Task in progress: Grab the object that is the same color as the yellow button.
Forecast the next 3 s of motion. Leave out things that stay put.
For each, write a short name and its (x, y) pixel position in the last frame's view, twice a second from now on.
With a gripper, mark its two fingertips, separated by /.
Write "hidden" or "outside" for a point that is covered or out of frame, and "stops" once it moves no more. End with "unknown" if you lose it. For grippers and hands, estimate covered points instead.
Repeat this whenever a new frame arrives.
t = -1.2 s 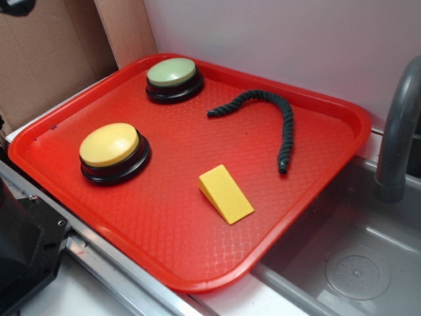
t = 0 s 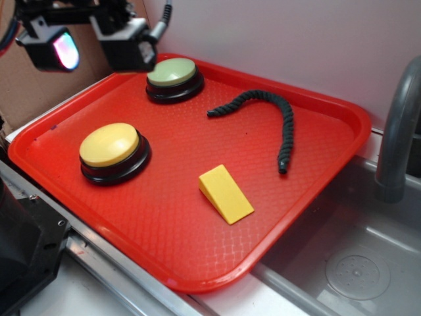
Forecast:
yellow wedge block: (225, 194) (225, 194) (225, 194) (225, 196) (215, 185) (186, 146) (160, 99)
robot's right gripper: (78, 75)/(137, 73) (140, 129)/(204, 113) (194, 179)/(250, 162) (201, 203)/(255, 183) (204, 201)/(246, 186) (174, 147)/(218, 143) (142, 71)/(179, 78)

